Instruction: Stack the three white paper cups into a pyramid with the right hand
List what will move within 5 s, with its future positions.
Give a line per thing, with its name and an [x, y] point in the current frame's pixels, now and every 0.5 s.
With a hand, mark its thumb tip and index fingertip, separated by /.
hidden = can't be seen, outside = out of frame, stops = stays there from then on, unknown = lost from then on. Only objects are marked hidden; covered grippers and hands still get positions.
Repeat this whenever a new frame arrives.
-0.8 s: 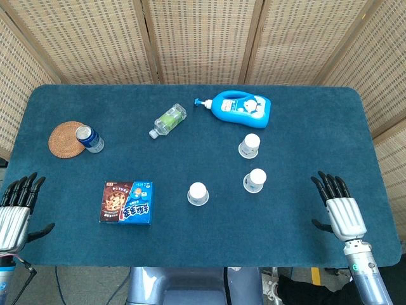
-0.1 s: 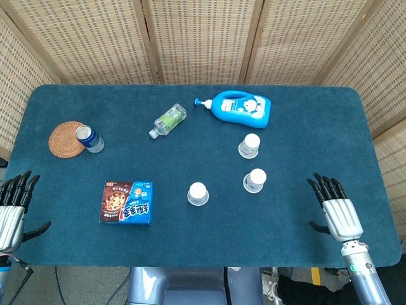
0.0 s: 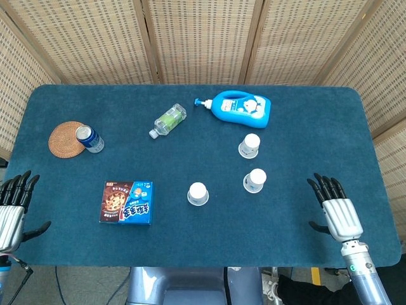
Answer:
white paper cup: [255, 180] [255, 180] [255, 180] [255, 180] [254, 183] [247, 189] [233, 194] [223, 195] stops
right robot hand: [309, 222]/[308, 179] [291, 207]/[287, 169] [277, 195]/[270, 162] [270, 192]/[262, 161] [264, 193]/[258, 165] [254, 197]/[249, 172] [241, 202]/[235, 176] [231, 203]/[225, 177] [231, 202]/[223, 174] [244, 197]/[230, 158] [259, 177]/[252, 139]

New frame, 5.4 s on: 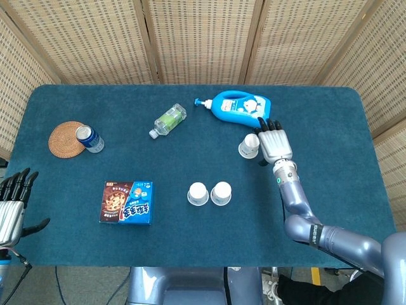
white paper cup: [249, 146] [249, 146] [248, 149] [245, 157] [246, 156] [240, 165] [223, 182] [213, 189] [213, 187] stops
right robot hand: [259, 163]/[255, 130] [260, 157]/[256, 127] [257, 159]/[254, 135] [253, 162]/[250, 139] [255, 162]/[251, 138] [251, 173]/[245, 144] [234, 190]/[227, 160] [224, 196]/[216, 166] [224, 196]/[216, 166] [224, 193]/[216, 162] [245, 186]/[238, 151]

